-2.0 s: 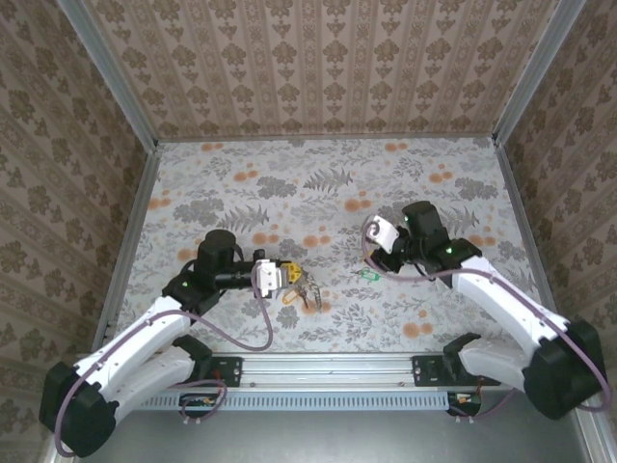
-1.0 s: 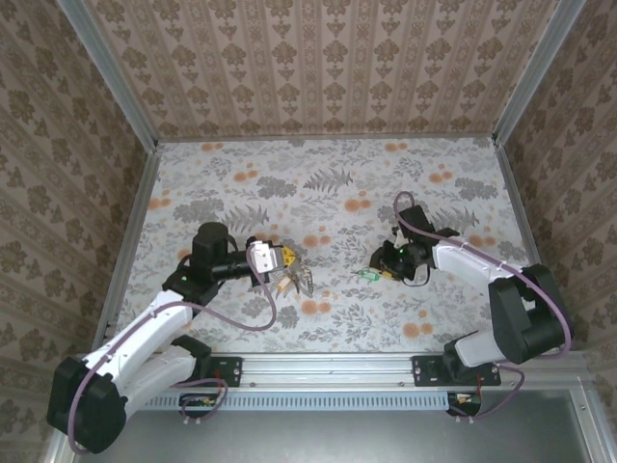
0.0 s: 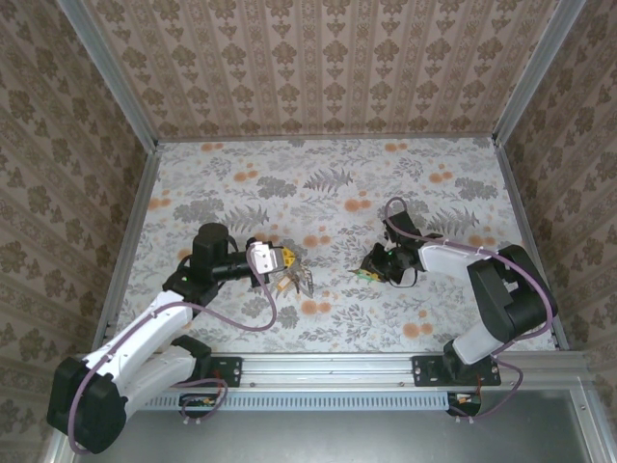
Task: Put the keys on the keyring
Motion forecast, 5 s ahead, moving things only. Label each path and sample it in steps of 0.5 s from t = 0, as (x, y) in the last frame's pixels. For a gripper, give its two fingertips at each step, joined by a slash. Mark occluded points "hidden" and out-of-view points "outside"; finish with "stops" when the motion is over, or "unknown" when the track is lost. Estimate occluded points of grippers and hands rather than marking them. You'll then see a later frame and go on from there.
robot's right gripper: (363, 270)/(368, 274) (361, 271)/(365, 273) (359, 270)/(363, 273) (353, 267)/(359, 270) (352, 269)/(357, 272) (349, 267)/(354, 269) (344, 266)/(351, 267) (344, 256)/(354, 256) (346, 265)/(357, 265) (345, 266)/(353, 265) (344, 267)/(349, 266)

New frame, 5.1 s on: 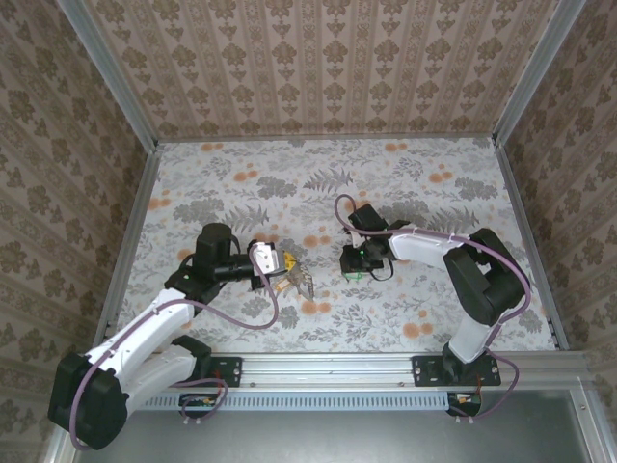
key with green tag: (352, 276) (350, 277) (348, 277) (347, 278) (345, 278) (345, 278) (345, 277) (345, 277) (344, 276) (339, 271) (335, 266)
robot's right gripper: (344, 268)/(350, 268) (342, 269)/(348, 268) (339, 271)/(345, 270) (338, 273)/(344, 272) (337, 273)/(340, 272) (343, 266)/(347, 265) (336, 270)/(343, 266) (338, 274)/(344, 269) (337, 273)/(341, 271) (335, 276)/(338, 274) (336, 276)/(336, 276)

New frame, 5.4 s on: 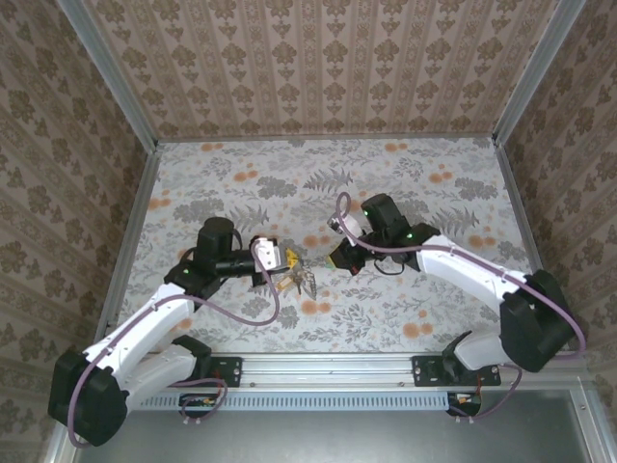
large metal keyring: (305, 278) (309, 276) (314, 275) (317, 272) (318, 269) (319, 267) (320, 269) (323, 276) (325, 281) stops
key with green tag: (331, 262) (327, 261) (323, 259) (320, 257) (319, 254) (320, 253) (324, 254) (330, 259) (333, 262) (330, 265) (328, 267)
key with yellow tag: (288, 284) (292, 281) (296, 279) (298, 277) (297, 274) (297, 273) (301, 273) (311, 277) (318, 279) stops
robot's left gripper: (296, 259)/(296, 259) (303, 259)/(303, 259) (307, 254)/(307, 254) (308, 253)/(308, 253) (309, 251)/(309, 251) (309, 247)/(309, 247) (311, 247)/(311, 247) (316, 255)/(316, 255) (319, 263)/(319, 263) stops
robot's right gripper: (328, 258)/(328, 258) (319, 255)/(320, 254) (318, 257)/(318, 257) (313, 249)/(313, 249) (315, 246)/(316, 246) (320, 246)/(321, 245) (322, 245)/(326, 239) (337, 263)/(338, 252) (330, 260)/(330, 250) (327, 267)/(326, 260) (327, 264)/(327, 263)

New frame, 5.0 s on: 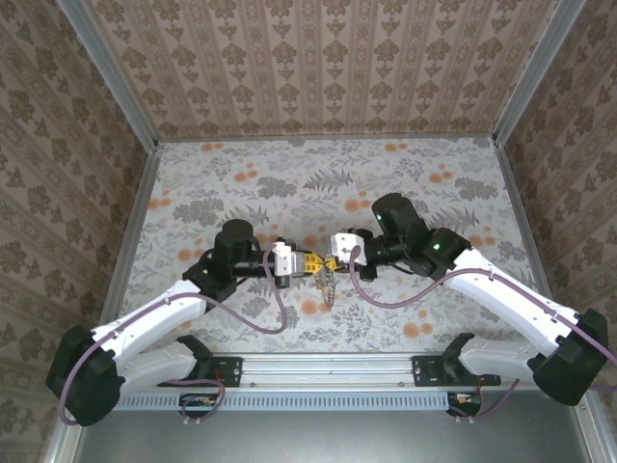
large metal keyring: (327, 285) (328, 283) (332, 283) (335, 285) (336, 287) (334, 289) (335, 290) (337, 290) (339, 289) (342, 289) (345, 289)
key with green tag: (328, 267) (331, 264) (335, 265) (337, 267) (341, 268) (343, 270) (344, 271) (345, 272) stops
key with yellow tag: (319, 281) (322, 279) (324, 282) (327, 283) (329, 283) (328, 286) (329, 287) (331, 285) (334, 284) (337, 284) (340, 285)
robot's left gripper: (322, 265)/(322, 265) (324, 263)/(324, 263) (326, 261)/(326, 261) (330, 261)/(330, 261) (337, 264)/(337, 264) (340, 265)/(340, 265) (340, 266)/(340, 266) (339, 263)/(339, 265) (340, 263)/(340, 269) stops
robot's right gripper: (327, 264)/(327, 263) (329, 264)/(329, 261) (336, 263)/(336, 256) (334, 264)/(334, 260) (339, 268)/(339, 264) (341, 268)/(341, 263) (341, 268)/(341, 267) (341, 266)/(342, 265) (343, 269)/(343, 268) (344, 269)/(344, 263) (348, 272)/(349, 262)

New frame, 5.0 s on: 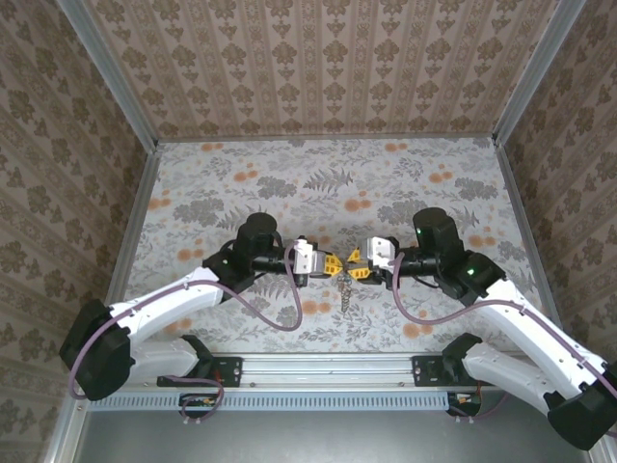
robot's left gripper: (341, 268)/(341, 268) (342, 268)/(342, 268) (343, 268)/(343, 268) (343, 267)/(343, 267) (342, 257)/(342, 269) (343, 249)/(344, 258) (344, 251)/(344, 265) (344, 256)/(344, 269) stops
robot's right gripper: (348, 272)/(349, 262) (348, 271)/(348, 265) (346, 271)/(346, 265) (345, 269)/(345, 265) (347, 264)/(347, 263) (350, 264)/(350, 263) (351, 265)/(351, 264) (350, 262)/(351, 261) (350, 262)/(350, 261) stops

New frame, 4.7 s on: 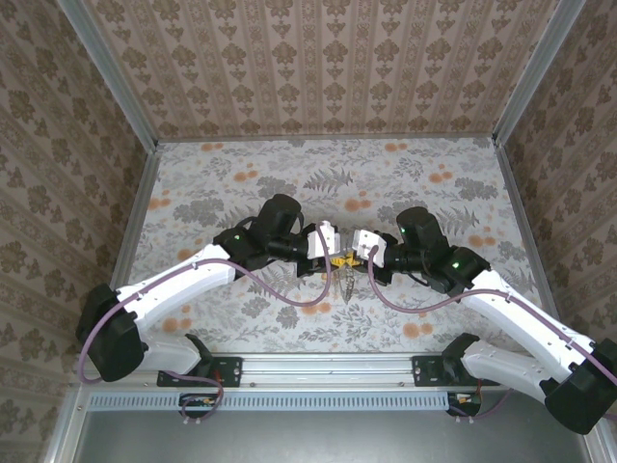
large metal keyring: (347, 282) (347, 280) (347, 282) (347, 283) (340, 284) (338, 280) (335, 277) (341, 280) (347, 280) stops

